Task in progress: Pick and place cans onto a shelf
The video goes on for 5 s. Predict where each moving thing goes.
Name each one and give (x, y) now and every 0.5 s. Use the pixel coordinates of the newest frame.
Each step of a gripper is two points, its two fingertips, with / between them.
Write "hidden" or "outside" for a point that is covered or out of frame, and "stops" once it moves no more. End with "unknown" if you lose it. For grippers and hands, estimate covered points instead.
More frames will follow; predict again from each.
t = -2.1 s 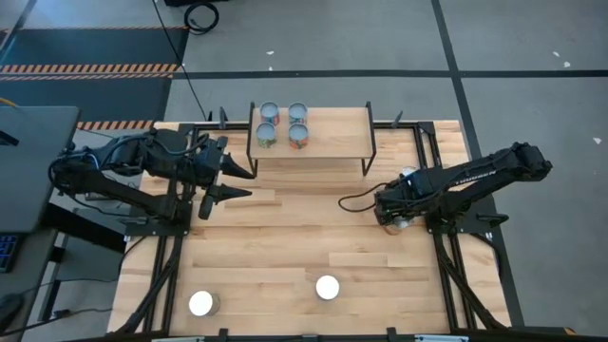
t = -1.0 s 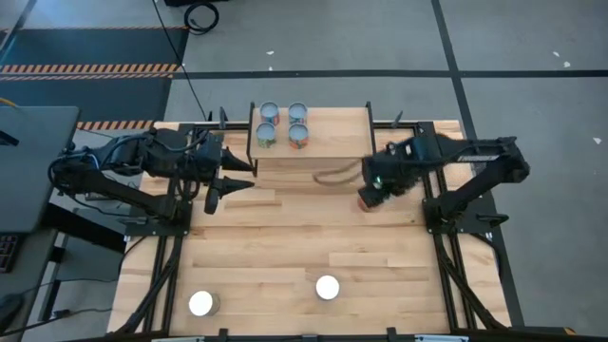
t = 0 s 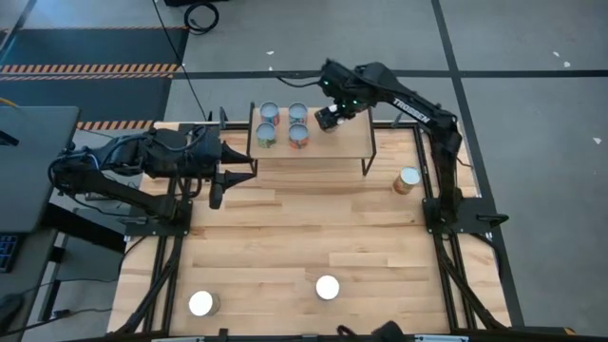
tall orange-labelled can: (406, 181) (406, 181) (406, 181) (406, 181) (406, 181) (406, 181) (406, 182) (399, 190) (381, 206) (339, 154) (328, 140)
robot's left gripper: (254, 161)/(255, 175) (253, 159)/(255, 173) (253, 160)/(255, 173) (252, 159)/(254, 173) (252, 159)/(254, 173) (252, 158)/(255, 171) (252, 158)/(255, 171) (252, 158)/(255, 171) (254, 147)/(256, 160) (253, 142)/(257, 154) (253, 142)/(257, 154)
robot's right gripper: (328, 123)/(346, 114) (321, 114)/(339, 106) (317, 104)/(335, 95) (367, 113)/(385, 97) (404, 159)/(426, 150) (395, 171)/(417, 166) (396, 179)/(419, 174) (399, 186)/(417, 181) (382, 201)/(397, 194) (340, 157)/(356, 143) (325, 142)/(341, 128)

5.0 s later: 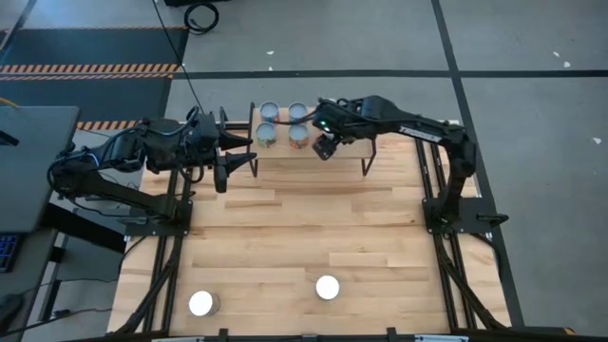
tall brown-labelled can: (327, 287) (327, 287) (327, 287) (327, 287) (327, 287) (327, 287) hidden hidden hidden (358, 154) (353, 124)
robot's left gripper: (253, 142)/(257, 154) (253, 142)/(257, 154) (253, 142)/(256, 154) (253, 144)/(256, 156) (254, 156)/(256, 169) (252, 181)/(251, 195) (250, 185)/(249, 199) (250, 185)/(249, 199) (249, 185)/(248, 199) (252, 159)/(255, 172) (262, 134)/(268, 144)
robot's right gripper: (325, 142)/(341, 128) (318, 136)/(336, 123) (318, 135)/(337, 121) (317, 133)/(336, 120) (318, 156)/(334, 135) (343, 292)/(334, 262) (333, 305)/(319, 277) (333, 302)/(320, 277) (339, 291)/(324, 274) (353, 211)/(350, 189) (352, 121)/(369, 114)

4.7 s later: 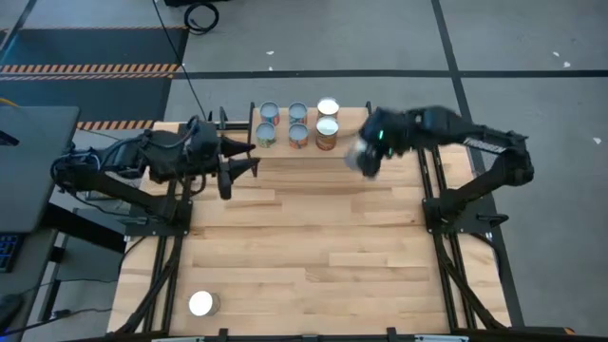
tall brown-labelled can: (358, 154) (352, 114) stops
tall pale-labelled can: (204, 303) (204, 303) (204, 303) (204, 303) (204, 303) (204, 303) (204, 303) (204, 303) hidden hidden (286, 271)
robot's left gripper: (255, 148)/(259, 160) (262, 128)/(268, 138) (261, 128)/(268, 138) (262, 129)/(268, 139) (262, 139)/(267, 150) (257, 154)/(260, 166) (223, 230)/(226, 241) (176, 293)/(176, 308) (184, 298)/(183, 312) (224, 289)/(223, 302) (279, 255)/(278, 267)
robot's right gripper: (356, 165)/(367, 147) (348, 117)/(365, 111) (345, 116)/(366, 109) (343, 112)/(363, 106) (340, 108)/(360, 103) (343, 91)/(364, 84) (329, 142)/(344, 123) (326, 174)/(339, 152) (327, 180)/(339, 157) (328, 193)/(338, 168) (334, 237)/(332, 210)

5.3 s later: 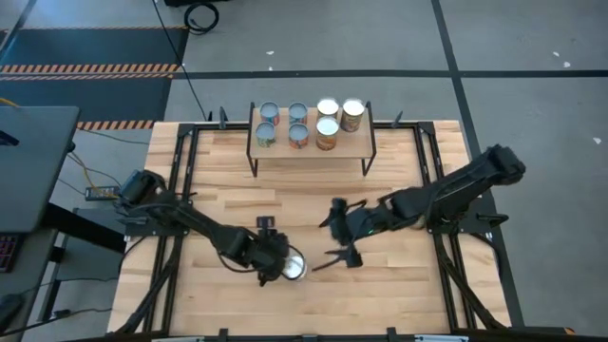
tall pale-labelled can: (295, 267) (296, 268) (296, 268) (296, 267) (303, 246) (317, 212) (352, 155) (354, 140) (353, 136) stops
robot's left gripper: (282, 241)/(282, 252) (241, 237)/(245, 250) (237, 245)/(241, 257) (238, 242)/(242, 255) (238, 240)/(241, 252) (241, 225)/(243, 239) (255, 206)/(256, 221) (251, 210)/(252, 224) (253, 203)/(254, 217) stops
robot's right gripper: (325, 254)/(320, 228) (300, 283)/(290, 259) (298, 284)/(285, 259) (299, 282)/(285, 259) (297, 278)/(286, 259) (312, 230)/(308, 207) (351, 158)/(360, 138) (348, 141)/(359, 125) (345, 137)/(357, 121) stops

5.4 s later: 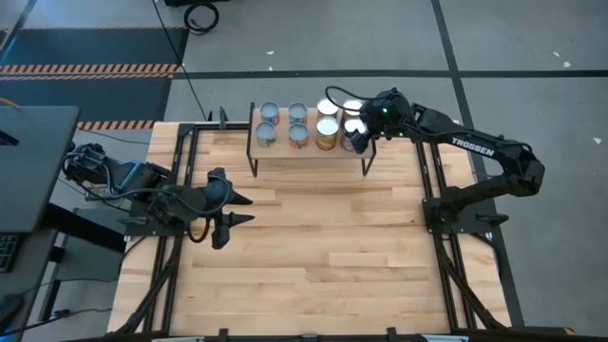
robot's left gripper: (252, 203)/(254, 217) (252, 203)/(254, 217) (252, 203)/(254, 217) (252, 204)/(254, 217) (245, 198)/(246, 212) (249, 176)/(250, 191) (245, 158)/(248, 167) (246, 158)/(250, 165) (251, 161)/(254, 171) (255, 171)/(258, 179) (252, 192)/(253, 201)
robot's right gripper: (345, 135)/(357, 122) (343, 133)/(355, 119) (343, 135)/(356, 120) (343, 137)/(356, 120) (344, 135)/(357, 118) (355, 140)/(365, 122) (368, 179)/(367, 171) (379, 187)/(377, 182) (402, 186)/(400, 180) (413, 186)/(411, 180) (435, 184)/(432, 179)

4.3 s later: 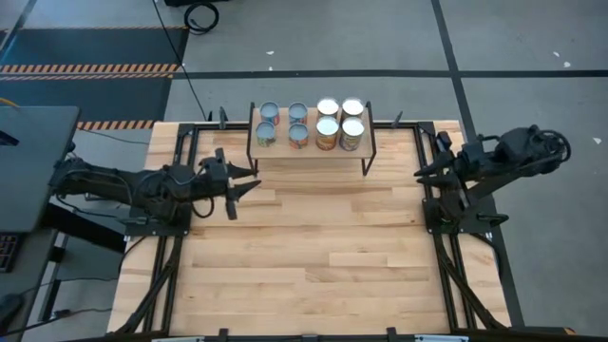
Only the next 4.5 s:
robot's left gripper: (259, 171)/(262, 180) (254, 180)/(256, 189) (240, 205)/(238, 214) (240, 197)/(239, 205) (242, 200)/(240, 209) (244, 195)/(244, 203) stops
robot's right gripper: (415, 183)/(413, 178) (432, 178)/(429, 173) (419, 190)/(417, 185) (390, 205)/(389, 201) (382, 195)/(381, 190) (378, 198)/(378, 193) stops

